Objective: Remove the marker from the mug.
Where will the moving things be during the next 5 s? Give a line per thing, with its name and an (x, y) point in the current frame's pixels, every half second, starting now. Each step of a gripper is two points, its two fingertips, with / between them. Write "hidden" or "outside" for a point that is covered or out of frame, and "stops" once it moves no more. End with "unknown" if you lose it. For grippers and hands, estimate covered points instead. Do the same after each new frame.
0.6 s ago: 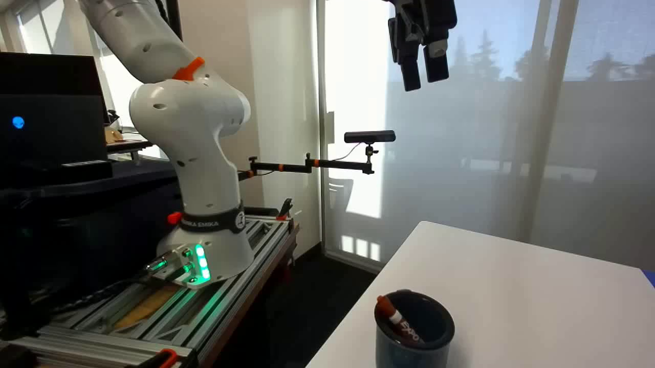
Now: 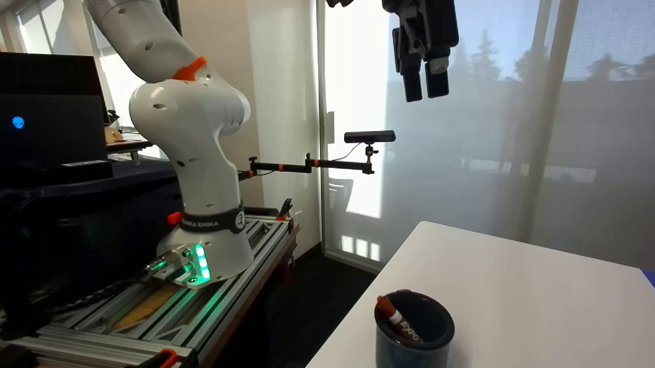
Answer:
gripper: (439, 96)/(415, 101) (438, 151)/(418, 142) (425, 209)/(414, 187) (417, 249)/(410, 218) (415, 278)/(410, 242) (412, 298)/(409, 260) (409, 318)/(409, 288) (409, 320)/(408, 293) (407, 324)/(407, 298) (400, 329)/(401, 307) (395, 332)/(397, 312)

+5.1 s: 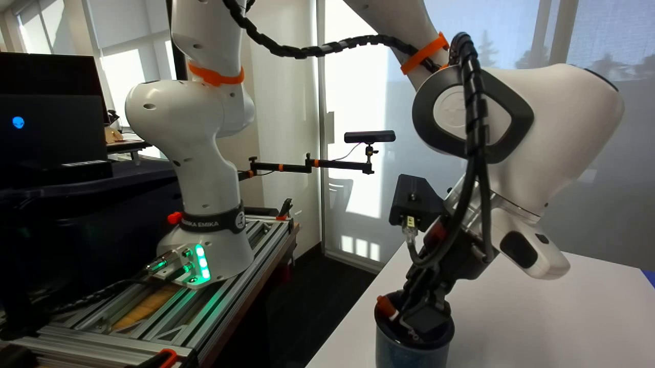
red Expo marker: (405, 327) (403, 300) (400, 273) (455, 234) (501, 280) (532, 329) (518, 356) (520, 362) (517, 349) (516, 329) (515, 321)
gripper: (394, 334)/(396, 314) (397, 330)/(397, 321) (388, 280)/(389, 272) (434, 231)/(435, 225) (520, 274)/(517, 266) (509, 331)/(508, 321) (500, 360)/(500, 349) outside/(508, 362) (521, 362)/(513, 317) (487, 268)/(484, 234) (492, 225)/(483, 200)

